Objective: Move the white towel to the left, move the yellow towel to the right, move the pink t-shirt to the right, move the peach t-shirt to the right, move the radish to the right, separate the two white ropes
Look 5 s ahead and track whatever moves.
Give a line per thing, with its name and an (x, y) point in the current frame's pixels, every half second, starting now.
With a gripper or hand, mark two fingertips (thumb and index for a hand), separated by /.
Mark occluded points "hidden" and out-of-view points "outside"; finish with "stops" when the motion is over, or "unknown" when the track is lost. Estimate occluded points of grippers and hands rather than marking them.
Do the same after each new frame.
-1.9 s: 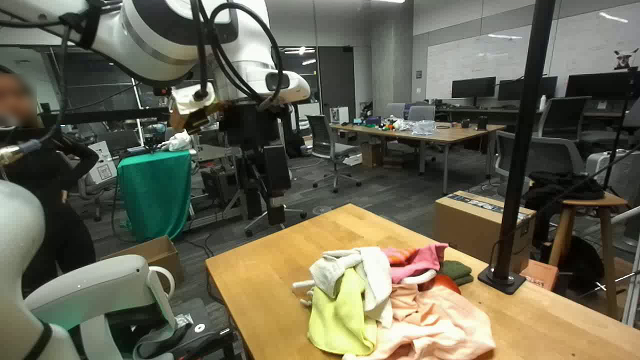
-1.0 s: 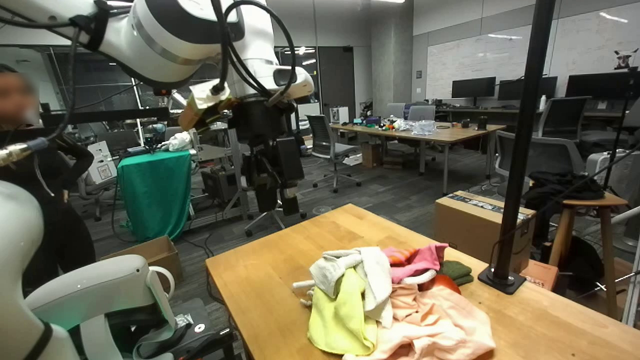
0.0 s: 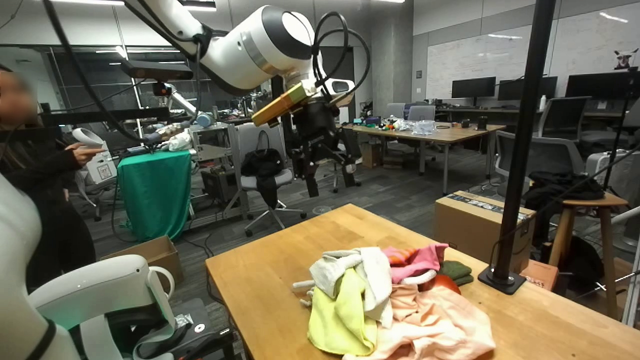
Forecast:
white towel: (358, 277) (358, 277) (358, 277) (358, 277) (360, 279) (363, 281) (362, 276) (353, 249) (342, 216) (332, 182) (329, 179)
operator's hand: (88, 146)/(104, 150) (99, 162)/(114, 163) (101, 181)/(118, 183) (97, 193)/(116, 197) (91, 196)/(110, 201) (88, 186)/(106, 192) (84, 168)/(101, 173) (95, 150)/(110, 155) (112, 132)/(125, 138) (129, 114)/(139, 121) (138, 115)/(146, 123)
gripper: (352, 186)/(317, 196) (363, 197)/(327, 205) (372, 220)/(336, 227) (395, 246)/(359, 252) (404, 263)/(367, 268) (394, 271)/(375, 272) (379, 261)/(376, 261) (380, 228)/(377, 228) (363, 171)/(361, 172) (339, 139)/(337, 140) (323, 141)/(321, 142)

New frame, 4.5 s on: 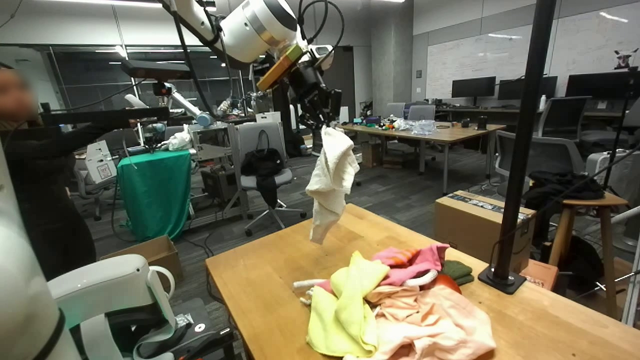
white towel: (331, 180) (328, 179) (326, 178) (327, 184) (341, 220) (343, 226) stops
operator's hand: (130, 113)/(140, 120) (139, 115)/(147, 123) (148, 118)/(154, 126) (155, 120)/(159, 129) (153, 120)/(157, 128) (125, 136)/(137, 140) (81, 157)/(98, 162) (58, 173)/(80, 180) (55, 186)/(79, 189) (52, 197)/(77, 200) (52, 202)/(74, 204)
gripper: (338, 138)/(336, 140) (322, 141)/(320, 142) (318, 148)/(317, 148) (330, 147)/(329, 147) (340, 144)/(335, 146) (345, 145)/(333, 153) (367, 168)/(351, 179) (373, 213)/(347, 219) (373, 258)/(338, 259) (377, 279)/(339, 276) (388, 298)/(349, 294)

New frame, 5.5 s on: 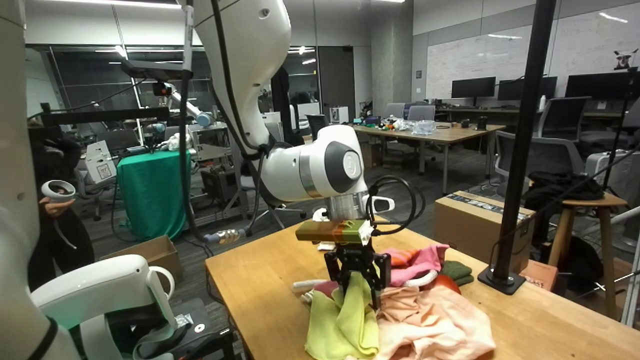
yellow towel: (344, 315) (346, 316) (354, 305) (410, 269) (467, 234) (512, 205) hidden hidden hidden hidden hidden
operator's hand: (54, 199)/(75, 201) (47, 183)/(68, 188) (32, 162)/(49, 165) (35, 163)/(50, 168) (38, 165)/(50, 171) (40, 166)/(51, 174) outside outside outside (46, 158)/(66, 163) (69, 153)/(88, 157)
gripper: (378, 305)/(350, 301) (366, 307)/(361, 306) (384, 279)/(381, 279) (426, 226)/(423, 226) (474, 182)/(472, 183) (529, 163)/(526, 164) (614, 169)/(612, 170) outside (622, 179)/(613, 203) (497, 201)/(482, 218) (406, 212)/(389, 224)

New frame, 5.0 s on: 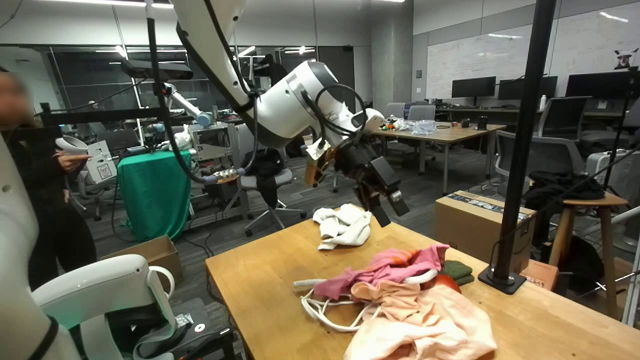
pink t-shirt: (389, 269) (389, 269) (389, 269) (389, 269) (389, 269) (389, 270) (389, 271) (398, 265) (412, 256) (427, 246) (460, 226)
operator's hand: (69, 153)/(88, 157) (94, 156)/(115, 157) (97, 173)/(116, 176) (94, 188)/(113, 190) (90, 197)/(110, 197) (88, 202)/(108, 202) (87, 207)/(106, 206) (75, 197)/(93, 197) (57, 176)/(72, 179) (39, 156)/(52, 160) (20, 150)/(32, 155)
gripper: (406, 212)/(389, 224) (364, 209)/(342, 216) (351, 218)/(325, 219) (351, 241)/(326, 235) (362, 258)/(336, 248) (374, 272)/(346, 261) (380, 276)/(351, 264) (378, 280)/(362, 274) (377, 275)/(375, 274) (404, 238)/(402, 238) (435, 203)/(433, 203)

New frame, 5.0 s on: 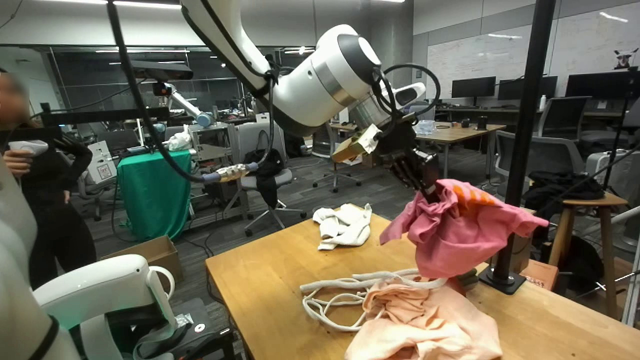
pink t-shirt: (460, 226) (517, 248) (552, 303) hidden hidden hidden hidden hidden hidden hidden hidden
operator's hand: (20, 150)/(32, 155) outside outside outside outside outside outside (42, 169)/(63, 169) (50, 176)/(72, 177) (55, 188)/(77, 191) (54, 202)/(76, 205)
gripper: (435, 203)/(433, 203) (472, 213)/(470, 214) (515, 265)/(513, 266) outside outside outside outside (471, 273)/(459, 287) (417, 242)/(398, 248) (389, 257)/(363, 254) (373, 291)/(345, 280)

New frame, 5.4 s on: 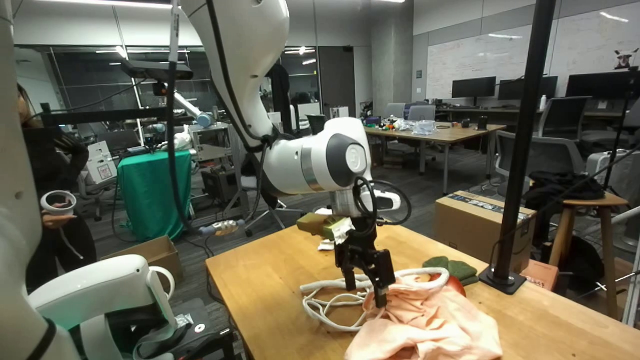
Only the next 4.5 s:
peach t-shirt: (424, 325) (424, 326) (427, 328) (431, 331) (430, 332) (431, 332) (436, 307) (441, 280) (471, 240) (493, 205)
thin white rope: (343, 309) (343, 309) (345, 310) (349, 313) (350, 315) (352, 318) (357, 311) (362, 304) (376, 302) (399, 312)
operator's hand: (54, 213)/(76, 216) (51, 225)/(72, 227) (48, 237)/(67, 238) (47, 246)/(66, 246) (46, 244)/(63, 242) outside outside outside (8, 147)/(15, 159) (9, 146)/(17, 153)
gripper: (381, 304)/(352, 290) (391, 313)/(361, 295) (418, 324)/(383, 302) (434, 338)/(397, 315) (427, 347)/(398, 327) (420, 338)/(412, 332) (423, 306)/(418, 304) (433, 261)/(429, 259) (461, 221)/(457, 220) (474, 184)/(471, 184)

